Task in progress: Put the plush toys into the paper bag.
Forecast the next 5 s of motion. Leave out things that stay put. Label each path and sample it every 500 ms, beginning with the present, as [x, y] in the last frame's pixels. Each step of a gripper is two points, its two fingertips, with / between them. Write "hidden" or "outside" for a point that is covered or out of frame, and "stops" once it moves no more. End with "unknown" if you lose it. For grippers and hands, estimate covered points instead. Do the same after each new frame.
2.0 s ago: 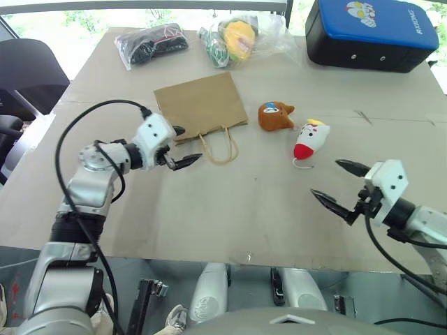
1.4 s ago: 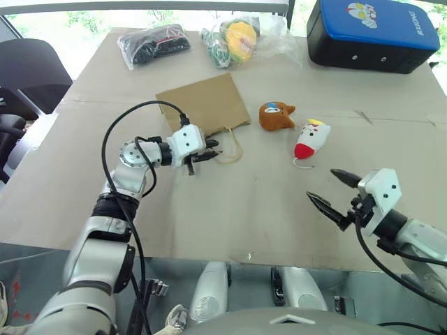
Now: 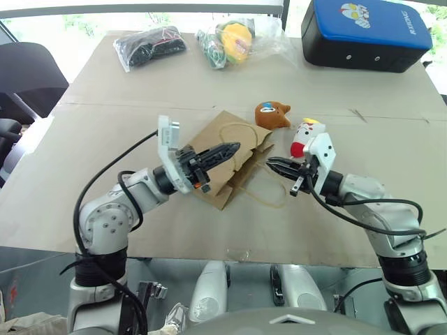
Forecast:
brown paper bag: [222, 159] [208, 153] [197, 147] [190, 147] [188, 146] [186, 147] [183, 148] [184, 144] [190, 144] [196, 143] [196, 142]
brown plush toy: [275, 116] [275, 116] [275, 116] [275, 116] [275, 116] [275, 116] [275, 116] [262, 98] [255, 71] hidden hidden
white and red plush toy: [309, 139] [309, 139] [309, 139] [309, 139] [309, 139] [309, 139] [309, 139] [309, 139] [309, 139] [305, 134] [297, 122]
left gripper: [239, 144]/[240, 146] [243, 134]/[245, 137] [225, 108]/[228, 111] [183, 81]/[186, 84] [164, 75]/[166, 78] [164, 85]/[167, 88] [165, 96]/[167, 98] [164, 85]/[167, 88] [182, 84]/[184, 87] [197, 85]/[199, 87] [189, 85]/[192, 88]
right gripper: [267, 159]/[265, 163] [230, 160]/[228, 165] [204, 158]/[201, 165] [199, 160]/[196, 166] [214, 147]/[210, 152] [237, 125]/[231, 129] [260, 103]/[253, 106] [262, 92]/[257, 105] [234, 94]/[231, 105] [209, 130]/[206, 138] [241, 113]/[237, 120]

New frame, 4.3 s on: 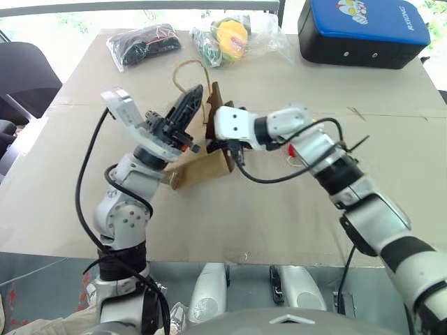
brown paper bag: [196, 143] [196, 143] [195, 142] [196, 142] [195, 145] [193, 148] [192, 148] [210, 138] [243, 131] [252, 129] [252, 127]
brown plush toy: hidden hidden hidden [207, 142] [205, 145] [204, 148] [202, 149] [216, 139] [248, 134] [259, 136] hidden
white and red plush toy: [309, 139] [300, 127] [292, 115] [270, 100] [243, 115] [215, 130] [190, 141] [201, 131] [239, 125] [250, 125] [248, 121]
left gripper: [200, 84]/[203, 87] [192, 85]/[195, 87] [184, 85]/[187, 88] [182, 86]/[184, 88] [171, 87]/[174, 88] [161, 87]/[163, 89] [152, 85]/[155, 87] [172, 85]/[174, 88] [191, 110]/[198, 116] [189, 131]/[203, 146] [210, 129]/[225, 147]
right gripper: [196, 136]/[194, 145] [228, 120]/[225, 127] [260, 104]/[256, 110] [272, 82]/[265, 87] [270, 109]/[265, 113] [269, 136]/[264, 139] [257, 141]/[254, 143] [241, 100]/[237, 104] [277, 123]/[270, 133] [283, 142]/[277, 152] [252, 145]/[248, 152]

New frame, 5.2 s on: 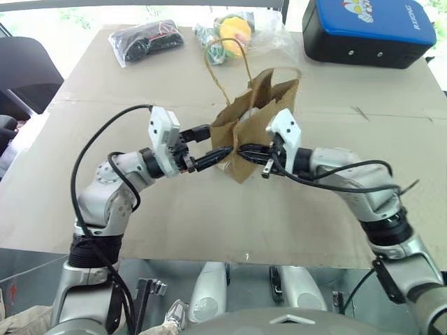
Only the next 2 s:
brown paper bag: [252, 126] [257, 126] [261, 135] [256, 142] [253, 142]
white and red plush toy: [248, 120] hidden hidden hidden [258, 140]
left gripper: [218, 128]/[233, 148] [223, 130]/[236, 142] [222, 131]/[230, 139] [205, 135]/[214, 150] [184, 145]/[196, 163]
right gripper: [240, 147]/[237, 152] [261, 144]/[255, 157] [319, 150]/[304, 177] [353, 155]/[335, 186] [360, 158]/[344, 188]

